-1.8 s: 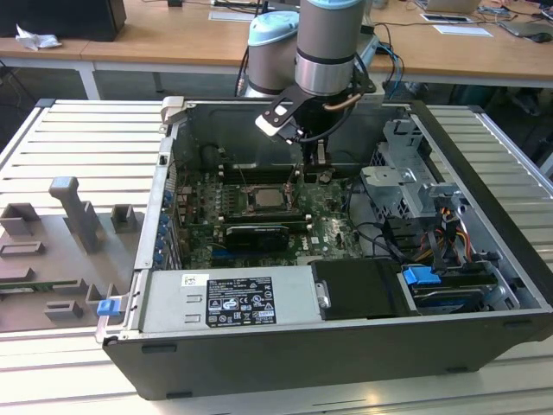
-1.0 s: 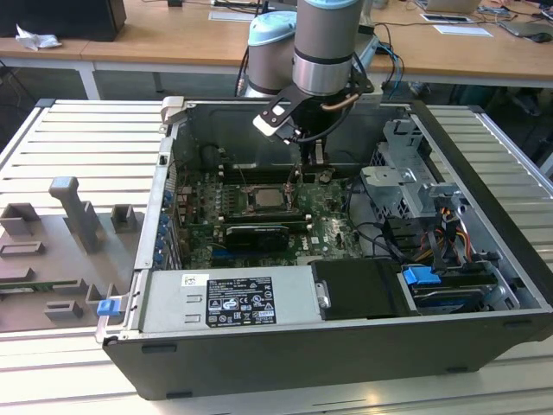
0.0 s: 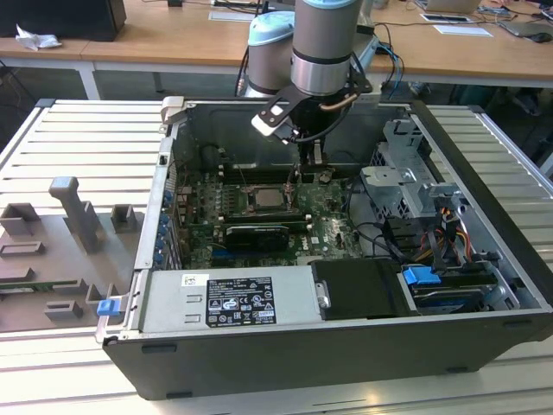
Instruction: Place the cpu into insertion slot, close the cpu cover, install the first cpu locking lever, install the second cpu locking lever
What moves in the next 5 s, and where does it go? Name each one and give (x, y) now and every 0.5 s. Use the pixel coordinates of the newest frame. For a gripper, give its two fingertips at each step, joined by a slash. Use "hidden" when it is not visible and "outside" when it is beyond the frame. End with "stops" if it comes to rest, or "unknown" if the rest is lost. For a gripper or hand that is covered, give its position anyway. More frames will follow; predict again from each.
metal CPU socket cover: (294, 186) (294, 185) (293, 185) (293, 185) (292, 185) (292, 185) (291, 185) (289, 184) (283, 185) (276, 189) (268, 197)

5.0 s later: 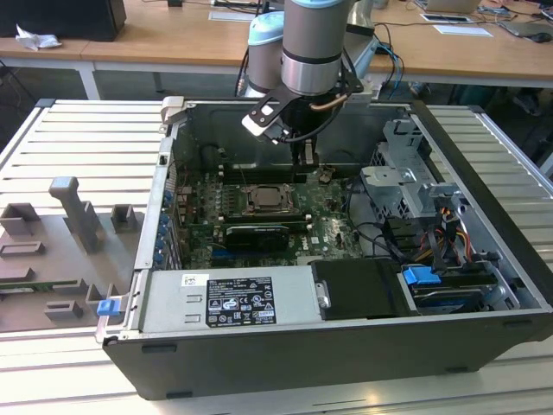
gripper: (299, 183)/(299, 183) (299, 183)/(299, 183) (298, 183)/(298, 183) (295, 183)/(295, 183) (286, 184)/(286, 184) (277, 187)/(277, 187) (276, 189)/(276, 189) (275, 191)/(275, 191) (275, 192)/(275, 191) (273, 193)/(273, 192) (267, 194)/(267, 194)

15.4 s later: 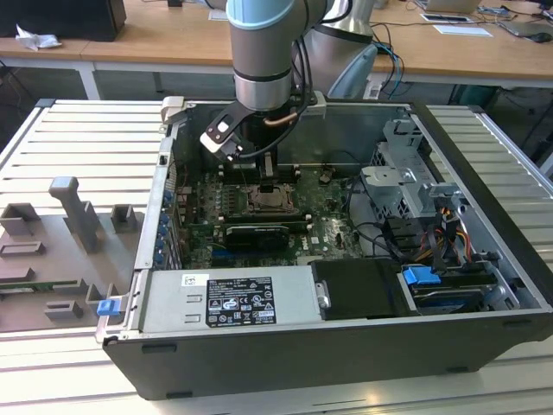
gripper: (267, 193)/(267, 192) (267, 192)/(267, 192) (267, 191)/(267, 191) (268, 189)/(268, 189) (268, 188)/(268, 188) (268, 186)/(268, 186) (268, 184)/(268, 184) (268, 182)/(268, 182) stops

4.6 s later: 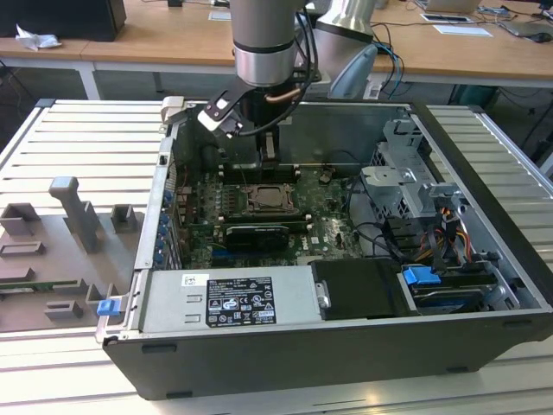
gripper: (268, 179)/(268, 178) (268, 177)/(268, 177) (268, 176)/(268, 176) (268, 174)/(268, 173) (269, 170)/(269, 169) (267, 168)/(267, 168) (264, 168)/(264, 168) stops

